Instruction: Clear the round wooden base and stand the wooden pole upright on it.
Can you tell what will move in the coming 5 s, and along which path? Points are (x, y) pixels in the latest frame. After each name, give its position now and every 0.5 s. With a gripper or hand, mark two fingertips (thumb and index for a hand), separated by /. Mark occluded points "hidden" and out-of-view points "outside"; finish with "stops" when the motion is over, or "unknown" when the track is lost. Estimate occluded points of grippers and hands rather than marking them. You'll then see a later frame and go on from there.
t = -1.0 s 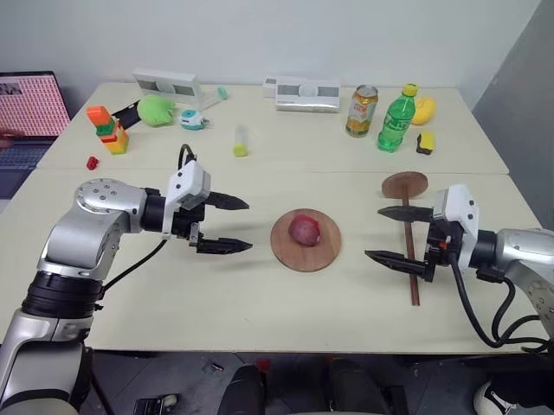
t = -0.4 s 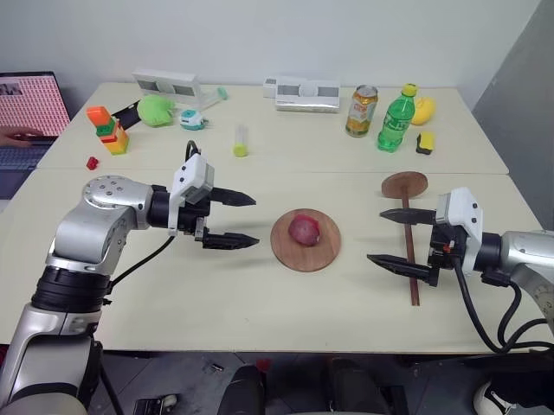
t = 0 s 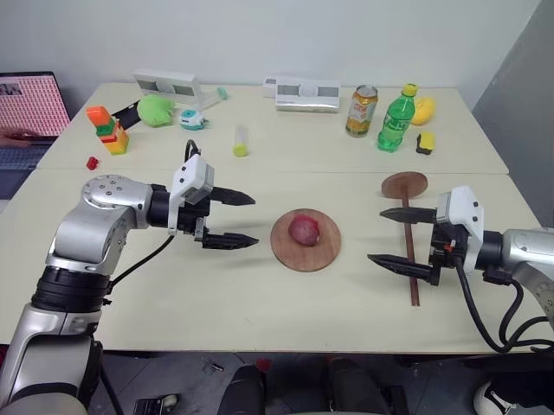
dark red round fruit: (305, 230) (305, 230) (305, 230) (306, 229) (255, 160) (213, 160) (216, 169) (211, 170) (222, 174) (214, 174) (211, 174)
wooden pole with disc top: (408, 225) (408, 225) (408, 225) (408, 225) (408, 225) (408, 225) (408, 225) (408, 225) (404, 223) (402, 221) (399, 206)
left gripper: (255, 202)/(259, 241) (266, 200)/(268, 239) (314, 211)/(306, 248) (315, 220)/(312, 245) (258, 153)/(270, 170) (213, 152)/(228, 168) (214, 159)/(230, 172) (213, 103)/(241, 129) (253, 195)/(247, 239) (274, 219)/(263, 264) (273, 231)/(265, 275)
right gripper: (379, 213)/(367, 255) (379, 213)/(368, 255) (370, 219)/(364, 267) (370, 215)/(361, 265) (364, 215)/(353, 265) (359, 204)/(347, 252) (361, 205)/(349, 252) (370, 200)/(355, 241) (388, 214)/(386, 218) (394, 221)/(389, 232) (388, 207)/(386, 216)
human hand: (30, 143)/(36, 135) (34, 144)/(44, 136) (8, 141)/(18, 127) outside outside outside outside outside outside outside outside

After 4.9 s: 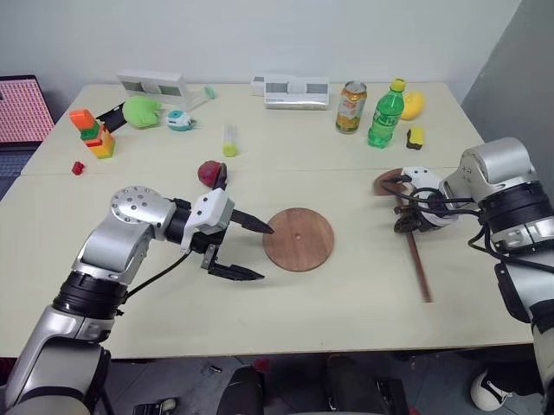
wooden pole with disc top: (406, 221) (369, 144) (341, 132) (326, 140) (311, 149) (304, 151) (302, 155) (303, 156) (303, 158) stops
left gripper: (274, 232)/(265, 277) (265, 227)/(265, 269) (261, 227)/(263, 266) stops
right gripper: (396, 220)/(395, 229) (355, 158)/(351, 161) (326, 152)/(319, 157) (313, 160)/(306, 166) (300, 168)/(293, 175) (293, 170)/(286, 177) (290, 174)/(283, 181) (291, 175)/(284, 182) (294, 180)/(284, 189) (298, 188)/(281, 202) (301, 196)/(279, 215)

